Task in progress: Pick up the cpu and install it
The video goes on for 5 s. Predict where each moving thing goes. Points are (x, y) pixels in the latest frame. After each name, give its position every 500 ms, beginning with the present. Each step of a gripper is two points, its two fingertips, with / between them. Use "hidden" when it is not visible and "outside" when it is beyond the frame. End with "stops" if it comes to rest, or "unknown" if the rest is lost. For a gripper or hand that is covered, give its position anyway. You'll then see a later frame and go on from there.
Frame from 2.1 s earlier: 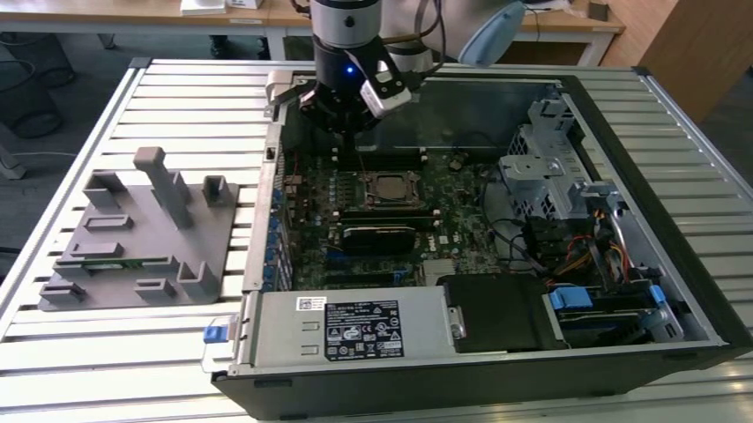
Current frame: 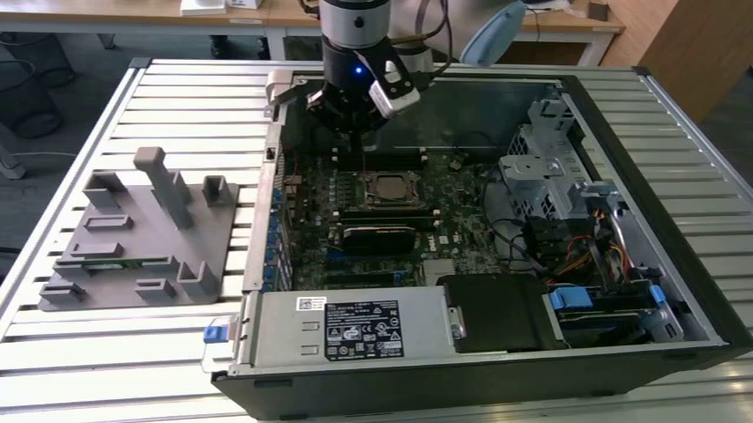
metal CPU socket lever: (362, 161) (371, 162) (380, 163) stops
gripper: (353, 154)/(353, 154) (358, 154)/(358, 154) (366, 154)/(365, 154) (367, 152)/(367, 152) (368, 152)/(368, 152) (371, 153)/(371, 153) (374, 155)/(374, 155) (375, 157)/(375, 157) stops

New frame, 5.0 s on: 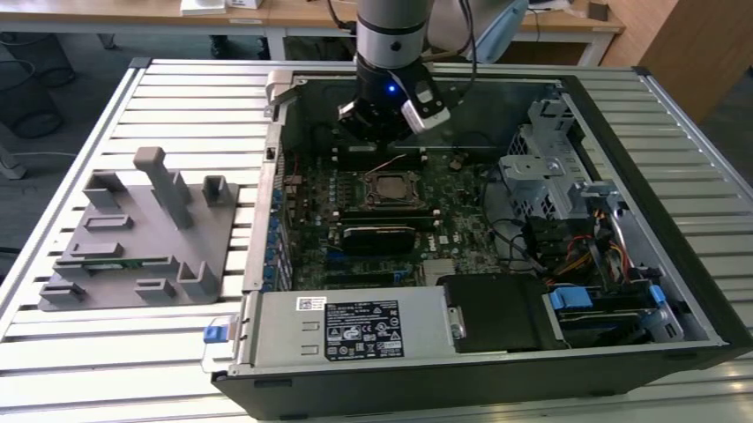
gripper: (379, 161)/(378, 161) (379, 161)/(379, 161) (381, 161)/(380, 161) (384, 162)/(384, 162) (386, 162)/(385, 162) (387, 162)/(387, 163) (389, 163)/(388, 163) (389, 163)/(389, 163) stops

